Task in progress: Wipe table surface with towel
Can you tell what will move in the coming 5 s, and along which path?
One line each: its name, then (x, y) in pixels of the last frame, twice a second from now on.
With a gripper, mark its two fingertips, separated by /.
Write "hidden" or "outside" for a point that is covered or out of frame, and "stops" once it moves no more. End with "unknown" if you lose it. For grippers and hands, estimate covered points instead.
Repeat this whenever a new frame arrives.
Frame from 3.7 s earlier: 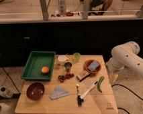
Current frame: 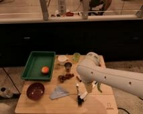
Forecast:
robot's right gripper: (88, 93)/(81, 76) (82, 93)/(75, 77) (79, 94)/(71, 78) (75, 95)/(68, 79) (72, 96)/(65, 80) (69, 97)/(62, 81) (67, 97)/(61, 82) (66, 99)/(60, 84) (65, 99)/(60, 84) stops

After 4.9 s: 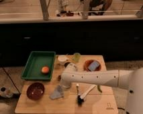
grey towel: (59, 93) (59, 93) (59, 93) (59, 93) (59, 93) (59, 94) (58, 94) (58, 94) (59, 94) (57, 93) (55, 92)
robot's right gripper: (65, 99)/(60, 85) (64, 97)/(61, 89) (65, 92)/(65, 91) (65, 98)/(61, 88) (64, 100)/(58, 86) (63, 101)/(57, 87) (61, 99)/(57, 91) (60, 95)/(60, 94) (62, 95)/(61, 94) (63, 90)/(63, 89) (57, 93)/(57, 92)

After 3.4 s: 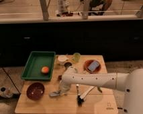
grey towel: (58, 93) (60, 94) (58, 93) (56, 92) (58, 96) (61, 92) (57, 88) (57, 97) (62, 95) (62, 88) (57, 91)
robot's right gripper: (60, 96)/(59, 94) (61, 95)/(61, 94) (64, 91)/(63, 90) (58, 91)/(57, 91) (59, 99)/(58, 99) (64, 94)/(64, 93) (58, 89)/(57, 88) (57, 98)/(57, 97) (64, 97)/(63, 96) (64, 87)/(63, 86) (57, 91)/(56, 91)

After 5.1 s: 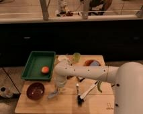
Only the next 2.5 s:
grey towel: (56, 93) (62, 97) (65, 89) (63, 92) (62, 96) (61, 98)
robot's right gripper: (57, 93)/(56, 93) (64, 98)/(63, 97) (66, 90)/(66, 89) (59, 90)/(59, 89) (57, 99)/(56, 98) (68, 95)/(67, 94)

